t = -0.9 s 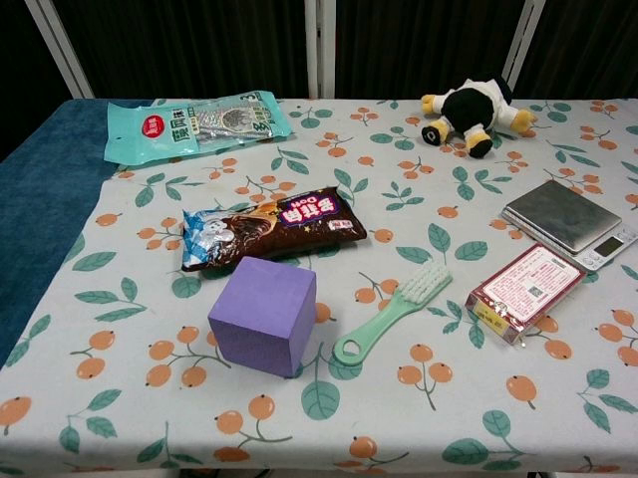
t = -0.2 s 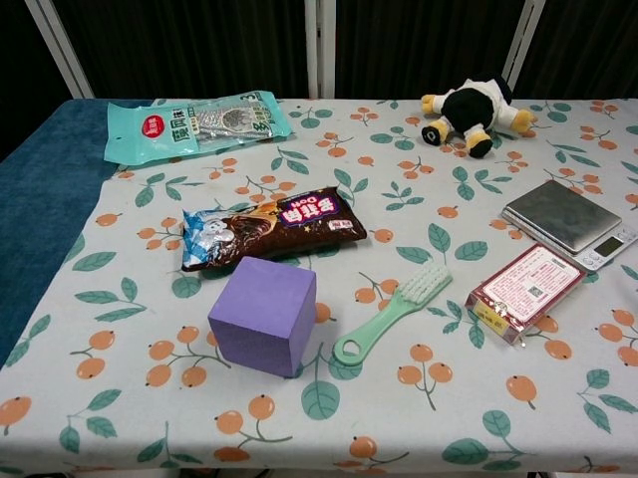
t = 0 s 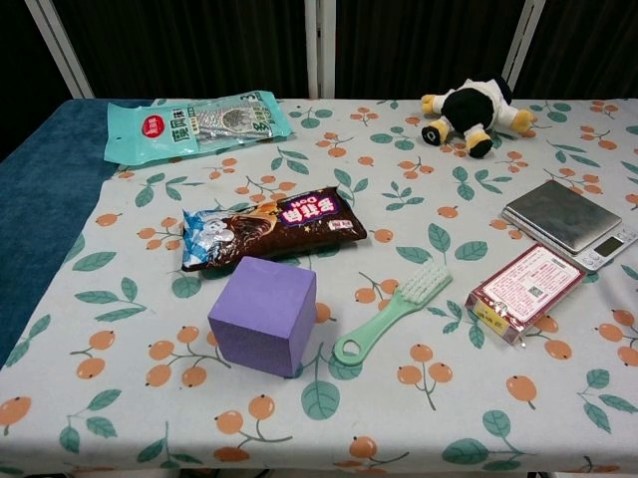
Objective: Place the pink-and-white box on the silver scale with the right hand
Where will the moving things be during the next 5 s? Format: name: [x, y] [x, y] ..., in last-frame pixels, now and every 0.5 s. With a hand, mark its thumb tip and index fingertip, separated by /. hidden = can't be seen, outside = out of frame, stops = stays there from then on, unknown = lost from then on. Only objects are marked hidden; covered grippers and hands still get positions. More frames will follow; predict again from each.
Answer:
pink-and-white box: [525, 293] [525, 293] [525, 293] [525, 293] [525, 293] [525, 293] [525, 252] [553, 204] [563, 194] [560, 199] [560, 199]
right robot hand: outside [636, 309]/[604, 254] [636, 319]/[587, 261] [636, 305]/[587, 244] [601, 309]/[520, 215] [541, 319]/[457, 231] [537, 279]/[481, 220] [562, 229]/[523, 187] [576, 223]/[528, 160] outside outside

